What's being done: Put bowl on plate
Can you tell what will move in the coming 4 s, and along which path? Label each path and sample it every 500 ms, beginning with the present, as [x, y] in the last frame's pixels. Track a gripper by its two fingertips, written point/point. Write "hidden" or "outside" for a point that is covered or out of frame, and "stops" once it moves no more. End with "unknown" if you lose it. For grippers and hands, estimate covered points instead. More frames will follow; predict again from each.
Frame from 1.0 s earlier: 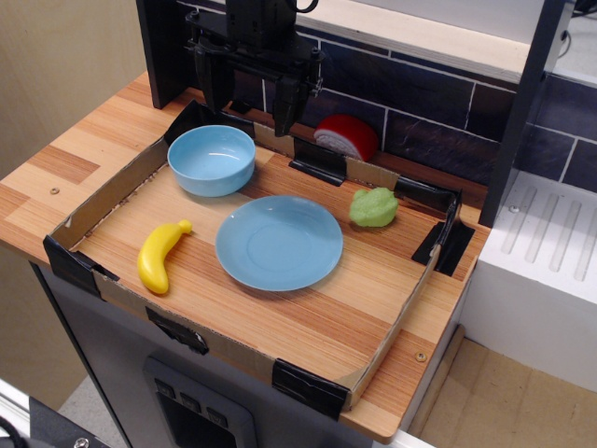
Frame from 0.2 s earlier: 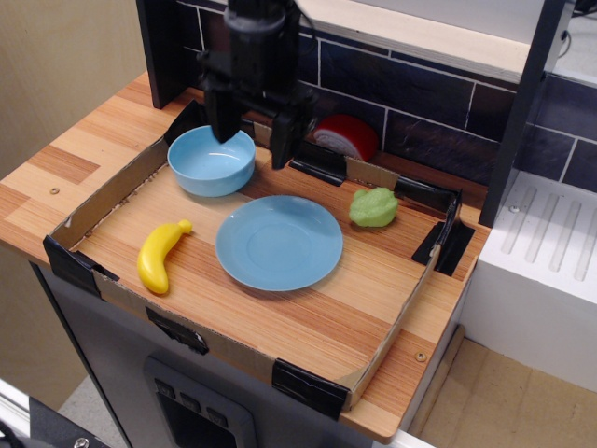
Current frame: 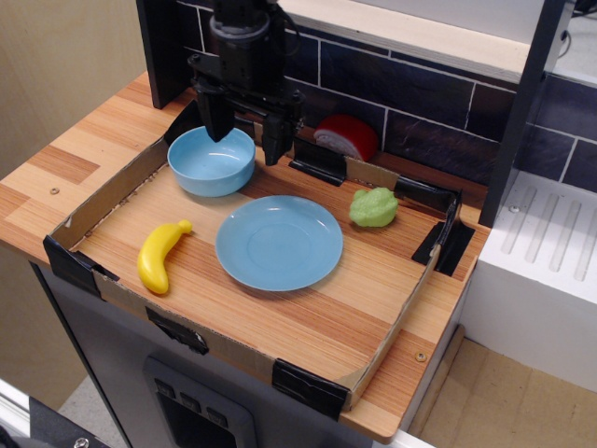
light blue bowl: [212, 161] [212, 161] [212, 161] [204, 152] [218, 138] [252, 176] [257, 209] [262, 223] [271, 232]
black robot gripper: [216, 142]/[271, 165] [215, 158]/[266, 174] [235, 172]/[265, 180] [233, 159]/[249, 166] [252, 143]/[270, 149] [285, 184]/[303, 192] [289, 220]/[308, 228] [291, 232]/[322, 241] [294, 237]/[345, 248]

